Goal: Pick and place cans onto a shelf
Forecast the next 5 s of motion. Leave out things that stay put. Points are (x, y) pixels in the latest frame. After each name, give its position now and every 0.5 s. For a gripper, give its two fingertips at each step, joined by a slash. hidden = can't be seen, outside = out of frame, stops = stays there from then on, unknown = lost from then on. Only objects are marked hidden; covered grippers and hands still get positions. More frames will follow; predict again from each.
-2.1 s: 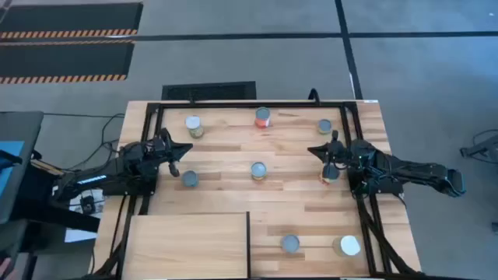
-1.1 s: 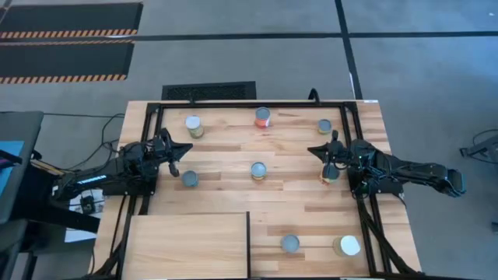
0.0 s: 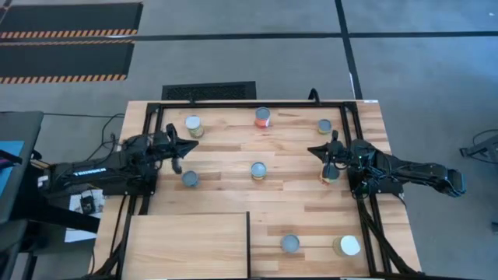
green can with white lid: (195, 127) hidden hidden hidden hidden (194, 135) (194, 159) (183, 190) (169, 220) (158, 229) (153, 232)
robot's left gripper: (199, 142)/(199, 142) (208, 133)/(208, 133) (197, 128)/(200, 133) (195, 123)/(198, 129) (196, 126)/(196, 126) (192, 130)/(192, 130) (186, 158)/(186, 158) (178, 194)/(178, 194) (163, 227)/(163, 227) (151, 241)/(151, 241) (150, 241)/(150, 242)

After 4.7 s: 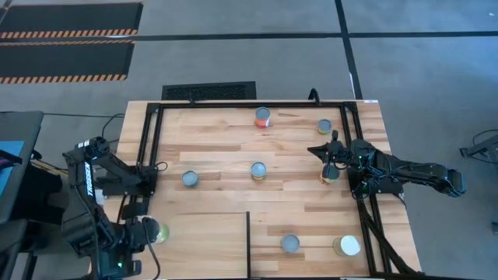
green can with white lid: (154, 230) (152, 233) (151, 236) (149, 243) (147, 251) (145, 257) (144, 262) stops
robot's left gripper: (149, 242)/(149, 242) (153, 238)/(152, 242) (146, 244)/(146, 244) (147, 254)/(147, 254) (142, 267)/(142, 267) (137, 275)/(137, 275) (137, 273)/(137, 273) (137, 276)/(137, 276) (138, 274)/(138, 276) (140, 265)/(140, 269) (182, 210)/(182, 210)

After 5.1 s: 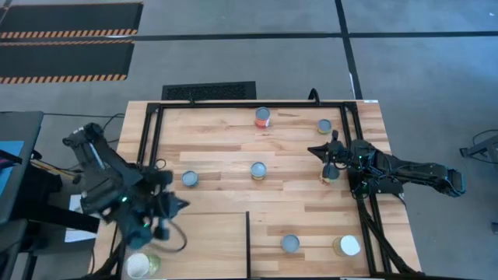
robot's left gripper: (190, 203)/(190, 203) (213, 186)/(213, 186) (213, 168)/(213, 168) (211, 161)/(211, 161) stops
robot's right gripper: (308, 150)/(308, 148) (308, 150)/(308, 149) (308, 150)/(308, 148) (308, 145)/(308, 143) (306, 144)/(306, 144) (288, 159)/(289, 155) (265, 170)/(267, 161) (263, 178)/(263, 170) (308, 177)/(313, 170) (325, 176)/(331, 171) (311, 174)/(311, 174)

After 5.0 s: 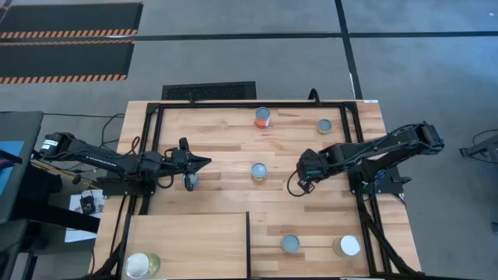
yellow-green can with grey lid: hidden hidden (229, 193) (222, 228) (226, 230) stops
robot's left gripper: (211, 160)/(211, 160) (211, 158)/(211, 158) (211, 157)/(211, 157) (211, 158)/(211, 158) (211, 158)/(211, 158) (211, 158)/(211, 158) (211, 159)/(211, 159) (211, 161)/(211, 161) (213, 165)/(213, 165) (212, 179)/(212, 179) (216, 215)/(213, 221)
robot's right gripper: (311, 174)/(311, 174) (267, 165)/(267, 164) (229, 218)/(229, 217) (232, 242)/(231, 241) (238, 235)/(237, 234) (236, 238)/(233, 233) (244, 232)/(242, 230) (243, 216)/(242, 216) (257, 189)/(257, 189) (270, 176)/(270, 175) (273, 174)/(273, 174)

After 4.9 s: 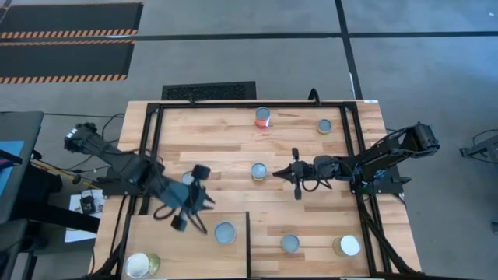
yellow-green can with grey lid: (225, 233) (225, 233) (225, 231) (214, 236) (193, 249) (177, 261) stops
robot's left gripper: (214, 205)/(213, 209) (221, 238)/(217, 244) (221, 232)/(218, 237) (219, 237)/(219, 237) (186, 265)/(186, 265) (174, 272)/(174, 272) (172, 272)/(172, 272) (172, 270)/(172, 270) (173, 267)/(172, 271) (196, 246)/(196, 246) (210, 198)/(210, 198)

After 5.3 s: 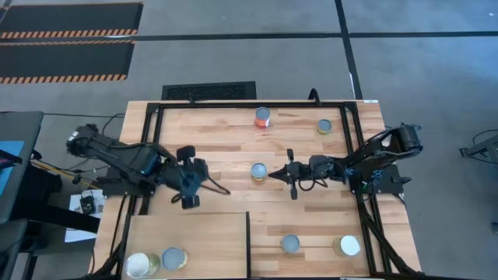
small teal can: hidden (190, 179) (190, 179) (190, 179) (190, 179) hidden hidden hidden hidden (209, 201) hidden
robot's left gripper: (205, 179)/(205, 179) (189, 167)/(190, 167) (190, 167)/(191, 171) (189, 172)/(190, 176) (193, 167)/(193, 172) (195, 171)/(195, 176) (196, 169)/(197, 176) (194, 171)/(194, 173) (202, 168)/(202, 168) (205, 206)/(205, 207) (202, 247)/(202, 247)

